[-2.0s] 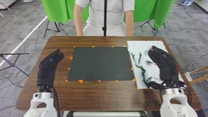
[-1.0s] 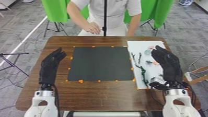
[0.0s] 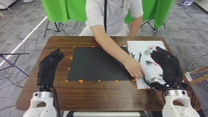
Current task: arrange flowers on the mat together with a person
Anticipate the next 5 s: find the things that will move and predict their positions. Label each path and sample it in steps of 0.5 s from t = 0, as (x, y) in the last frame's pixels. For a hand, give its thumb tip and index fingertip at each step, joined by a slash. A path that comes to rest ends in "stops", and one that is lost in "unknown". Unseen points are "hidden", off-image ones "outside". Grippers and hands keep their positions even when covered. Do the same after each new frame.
green leafy sprig: (144, 77) (104, 53) (90, 64) (82, 70) stops
branching olive-green sprig with buds: (170, 78) (170, 78) (170, 78) (170, 78) (170, 78) (170, 78) (170, 78) (170, 78) (171, 79) (168, 73) (129, 54)
left robot hand: (64, 55)/(59, 49) (63, 55)/(58, 48) (59, 53)/(54, 46) (58, 51)/(53, 45) (60, 51)/(55, 44) (59, 52)/(54, 46) (59, 54)/(55, 47) (60, 55)/(55, 48) (61, 56)/(56, 49) (60, 57)/(55, 50) (63, 58)/(58, 51)
right robot hand: (151, 54)/(156, 47) (151, 54)/(156, 47) (151, 54)/(156, 47) (150, 54)/(155, 47) (150, 54)/(154, 47) (155, 58)/(161, 51) (169, 68)/(176, 62) (170, 76)/(179, 72) (172, 81)/(176, 79) (170, 74)/(175, 71) (132, 56)/(137, 54)
person's hand: (144, 74)/(142, 77) (105, 51)/(101, 53) (92, 58)/(90, 62) (84, 62)/(83, 68) (84, 54)/(82, 58) (83, 42)/(79, 44) outside outside outside outside outside

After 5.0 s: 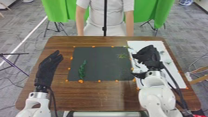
branching olive-green sprig with buds: (129, 54) (110, 63) (100, 68) (96, 73) stops
right robot hand: (132, 56)/(137, 54) (113, 65)/(118, 62) (102, 70)/(107, 67) (97, 72)/(103, 69) (96, 73)/(102, 73) (98, 74)/(103, 79) (96, 75)/(102, 80) (92, 76)/(100, 78) (91, 75)/(100, 78) (119, 61)/(121, 56) (147, 53)/(151, 46)

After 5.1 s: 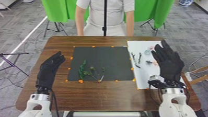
dark forked sprig: (136, 60) (136, 60) (136, 60) (138, 59) (118, 70) (115, 71) stops
right robot hand: (152, 52)/(157, 45) (152, 54)/(157, 47) (150, 56)/(155, 49) (150, 57)/(154, 50) (149, 57)/(153, 51) (149, 57)/(152, 51) (147, 58)/(150, 52) (141, 58)/(144, 52) (135, 58)/(139, 53) (141, 60)/(146, 55) (144, 63)/(148, 59)
person's hand: outside (86, 28)/(84, 32) (118, 53)/(117, 56) (135, 58)/(134, 60) (117, 63)/(115, 65) (113, 65)/(111, 68) (109, 53)/(105, 56) outside outside outside outside

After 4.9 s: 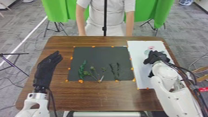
dark blue flower: hidden hidden hidden hidden hidden (75, 64) (74, 65) (74, 73) stops
left robot hand: (62, 58)/(58, 51) (62, 58)/(58, 51) (61, 58)/(56, 51) (56, 60)/(52, 54) (51, 63)/(48, 57) (47, 65)/(44, 60) (48, 64)/(44, 59) (48, 64)/(44, 58) (50, 64)/(46, 59) (57, 63)/(54, 57) (61, 60)/(57, 54)
right robot hand: (144, 63)/(148, 58) (146, 64)/(149, 62) (145, 60)/(147, 57) (124, 58)/(127, 57) (93, 59)/(96, 61) (67, 59)/(71, 63) (66, 58)/(71, 62) (68, 58)/(73, 59) (80, 51)/(86, 44) (140, 42)/(145, 34) (159, 46)/(163, 39)

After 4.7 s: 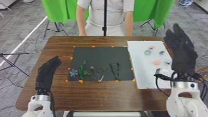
peach flower: (157, 63) hidden hidden hidden hidden hidden (121, 51) (99, 55) (83, 59) stops
left robot hand: (60, 62)/(58, 56) (61, 59)/(57, 53) (62, 57)/(57, 51) (62, 56)/(58, 49) (62, 55)/(57, 49) (61, 55)/(55, 49) (59, 56)/(53, 49) stops
right robot hand: (164, 39)/(168, 30) (156, 51)/(159, 45) (148, 62)/(150, 57) (142, 63)/(145, 59) (142, 63)/(143, 59) (142, 62)/(144, 58) (142, 62)/(143, 58) (141, 62)/(143, 58) (141, 62)/(143, 58) (143, 62)/(145, 55) (152, 59)/(154, 48)
person's hand: outside outside (98, 31)/(96, 35) (148, 55)/(146, 61) (154, 59)/(153, 63) (144, 55)/(143, 58) (119, 48)/(117, 52) (97, 49)/(92, 54) (79, 46)/(73, 51) (78, 31)/(76, 33) outside

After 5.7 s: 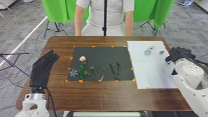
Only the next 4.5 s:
pale blue flower: (168, 62) hidden hidden hidden (99, 51) (86, 66) hidden hidden (87, 69) (87, 69)
left robot hand: (59, 57)/(53, 50) (58, 57)/(52, 50) (57, 57)/(50, 50) (56, 57)/(50, 51) (54, 58)/(49, 52) (50, 60)/(45, 53) (51, 60)/(46, 53) (51, 60)/(46, 53) (51, 59)/(46, 52) (54, 59)/(49, 53)
right robot hand: (166, 60)/(170, 53) (164, 64)/(169, 59) (165, 63)/(168, 59) (132, 51)/(133, 46) (100, 52)/(98, 47) (85, 66)/(83, 59) (87, 68)/(84, 60) (87, 69)/(83, 62) (87, 63)/(87, 53) (133, 41)/(132, 27)

